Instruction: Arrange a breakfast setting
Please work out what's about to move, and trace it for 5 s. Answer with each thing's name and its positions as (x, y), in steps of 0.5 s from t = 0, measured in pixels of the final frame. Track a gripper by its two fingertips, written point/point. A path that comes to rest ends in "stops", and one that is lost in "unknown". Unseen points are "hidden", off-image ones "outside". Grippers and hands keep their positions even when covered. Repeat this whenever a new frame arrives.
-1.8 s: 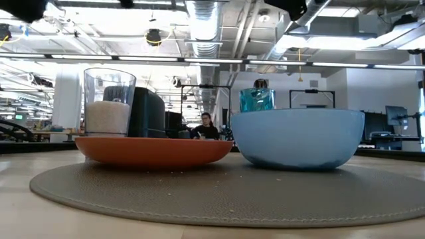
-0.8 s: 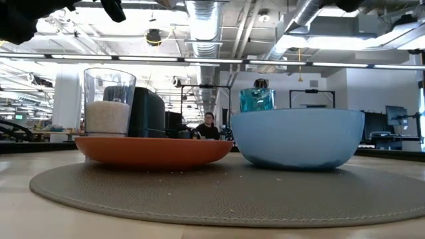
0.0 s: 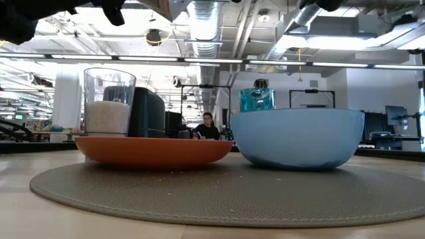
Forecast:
Life cereal box: (169, 4) (181, 3) (227, 6) (292, 15) (318, 47) (331, 80) (334, 89) (332, 94) (328, 94) stops
robot's left gripper: outside outside (154, 22)/outside (154, 29)/(150, 7) stops
robot's right gripper: outside outside outside outside (335, 39)/(339, 41) (339, 83)/(344, 83) (343, 96)/(348, 97) (337, 97)/(353, 99) (330, 89)/(345, 92) stops

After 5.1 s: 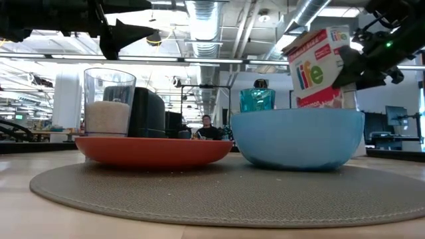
Life cereal box: (327, 94) (324, 94) (318, 93) (316, 90) (317, 93) (314, 93) stops
robot's left gripper: (153, 29)/(152, 7) (153, 29)/(152, 7) (155, 35)/(154, 13) (164, 33)/(164, 11) (164, 34)/(165, 13) (164, 39)/(167, 20) stops
robot's right gripper: (331, 87)/(345, 90) (325, 86)/(338, 88) (331, 87)/(334, 87) (341, 83)/(342, 83) (341, 98)/(342, 98) (337, 100)/(338, 100) (331, 97)/(335, 98) (325, 75)/(336, 78) (332, 71)/(340, 76) (340, 71)/(347, 77) (354, 67)/(359, 74)

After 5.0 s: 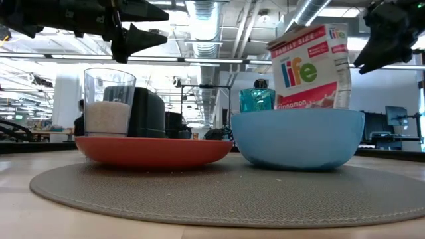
robot's left gripper: (167, 38)/(169, 18) (168, 37)/(169, 17) (168, 36)/(168, 15) (174, 30)/(176, 10) (154, 21)/(164, 9) (132, 62)/(144, 58) (134, 91)/(141, 89) (133, 97)/(138, 97) (134, 99)/(138, 99) (132, 100)/(137, 100) (134, 104)/(138, 104)
robot's right gripper: (354, 67)/(359, 74) (364, 58)/(366, 70) (373, 40)/(369, 60) (400, 23)/(384, 50) (401, 28)/(381, 50) (391, 32)/(372, 49) stops

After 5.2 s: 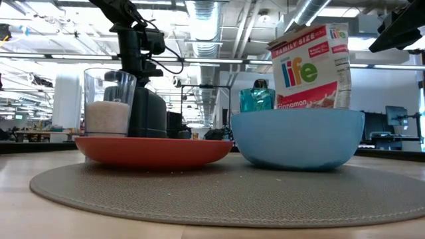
slice of brown toast: hidden hidden hidden (158, 71) (168, 61) (175, 43) (173, 45) (171, 62) (160, 121) (157, 134) (163, 136)
robot's left gripper: (135, 104)/(138, 104) (137, 103)/(137, 103) (138, 86)/(138, 86) (155, 60)/(155, 60) (170, 44)/(170, 44) (176, 21)/(176, 21) (172, 9)/(172, 9) (175, 30)/(175, 30) (166, 96)/(166, 96) (175, 111)/(175, 111) (180, 120)/(180, 120)
robot's right gripper: (391, 32)/(372, 49) (391, 32)/(372, 49) (390, 32)/(372, 49) (390, 32)/(372, 49) (390, 32)/(372, 49) (390, 29)/(372, 47) (392, 33)/(372, 52) (391, 57)/(370, 70) (391, 72)/(370, 81) (386, 71)/(366, 80) (386, 71)/(366, 80)

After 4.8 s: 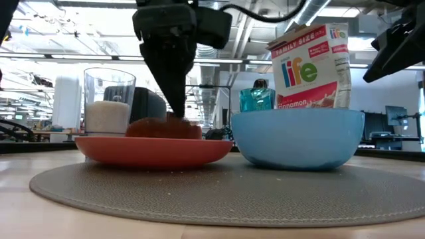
robot's left gripper: (180, 117)/(180, 117) (189, 114)/(190, 113) (209, 55)/(210, 55) (236, 63)/(237, 56) (224, 36)/(224, 22) (205, 59)/(203, 49) (202, 66)/(200, 57) stops
robot's right gripper: (386, 71)/(366, 80) (386, 71)/(366, 80) (384, 69)/(365, 79) (371, 64)/(356, 73) (317, 19)/(309, 33) (240, 35)/(244, 35) (242, 64)/(248, 59) (251, 82)/(256, 76) (253, 85)/(259, 80) (256, 95)/(261, 90) (256, 92)/(258, 91)

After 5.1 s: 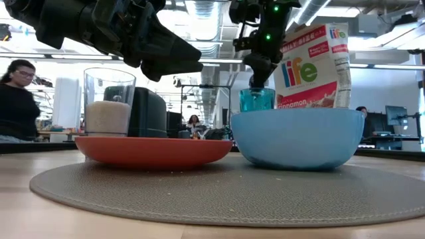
spoon with teal handle: (256, 116) (253, 105) (253, 84) (254, 53) (262, 30) (276, 12) (285, 2) (299, 6) (283, 19) (272, 50) (262, 82)
robot's left gripper: (202, 67)/(200, 58) (202, 67)/(200, 58) (202, 67)/(201, 58) (202, 67)/(201, 57) (203, 67)/(201, 57) (203, 66)/(201, 57) (203, 66)/(201, 56) (209, 46)/(208, 31) (215, 36)/(216, 18) (214, 43)/(215, 26) (213, 44)/(214, 28)
robot's right gripper: (256, 92)/(257, 91) (252, 82)/(253, 82) (251, 63)/(251, 63) (257, 29)/(257, 29) (272, 2)/(272, 3) outside outside outside outside (265, 18)/(265, 18) (252, 68)/(252, 68)

